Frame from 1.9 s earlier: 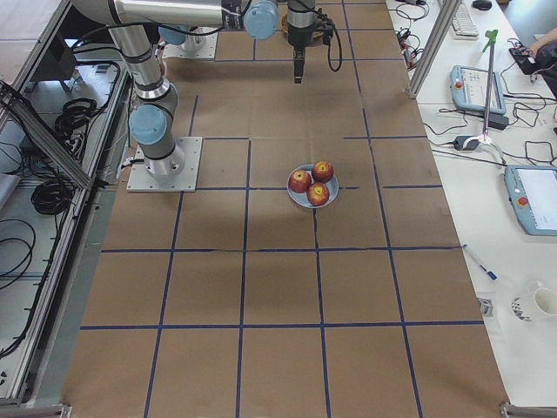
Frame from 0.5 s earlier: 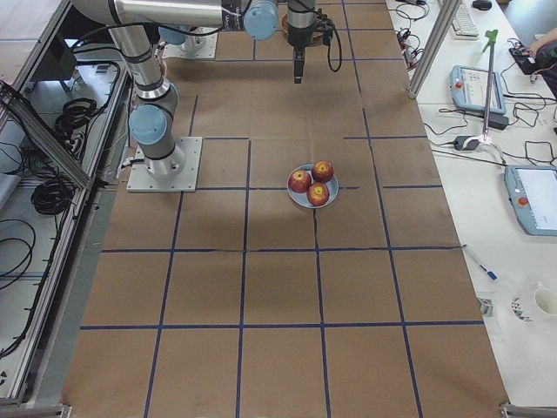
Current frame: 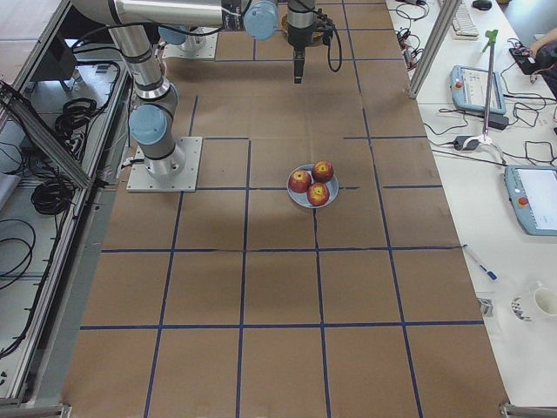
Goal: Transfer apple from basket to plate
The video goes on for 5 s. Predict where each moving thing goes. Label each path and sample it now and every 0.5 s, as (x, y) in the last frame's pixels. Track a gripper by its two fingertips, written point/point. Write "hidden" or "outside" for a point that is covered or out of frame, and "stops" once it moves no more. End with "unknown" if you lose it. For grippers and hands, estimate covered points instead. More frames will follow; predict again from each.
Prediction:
robot's left gripper: outside outside outside outside/(292, 8) (309, 10)/(302, 20) (314, 18)/(304, 26) (314, 23)/(305, 31) (312, 29)/(302, 37) (311, 30)/(304, 35) (319, 25)/(313, 31) (322, 50)/(319, 57)

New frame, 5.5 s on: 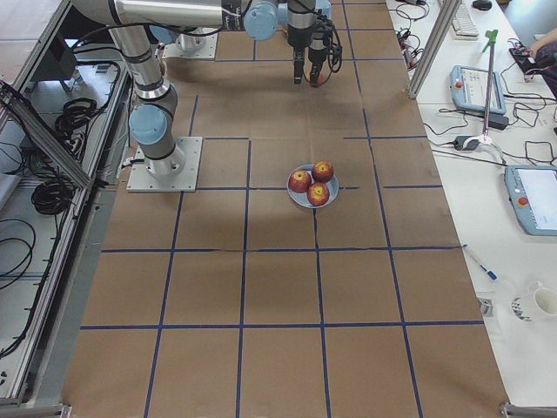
red-yellow apple: (317, 78) (311, 84) stops
robot's left gripper: (319, 80)/(316, 87) (314, 85)/(311, 93) (313, 87)/(310, 94) (314, 84)/(310, 96) (316, 71)/(310, 83) (311, 19)/(306, 31) outside outside outside outside outside
robot's right gripper: (298, 66)/(297, 83) (298, 66)/(297, 83) (298, 66)/(297, 83) (298, 66)/(297, 83) (298, 66)/(297, 83) (297, 65)/(296, 82) (302, 63)/(301, 79) (312, 50)/(312, 65) (319, 61)/(318, 75) (316, 73)/(315, 86) (312, 82)/(311, 95)

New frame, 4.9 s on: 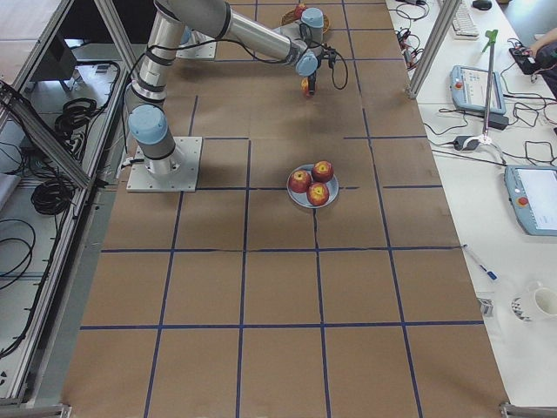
red-yellow apple: (309, 87) (312, 83) (316, 80) (321, 101) (324, 123) (321, 152) (319, 167) (318, 171) stops
robot's right gripper: (312, 81)/(312, 94) (311, 86)/(311, 97) (319, 78)/(319, 86) (327, 81)/(328, 90) (324, 127)/(328, 138) (320, 157)/(323, 169) (318, 166)/(321, 178) (317, 169)/(320, 181) (317, 163)/(323, 183) (320, 135)/(326, 155) (309, 87)/(312, 105)

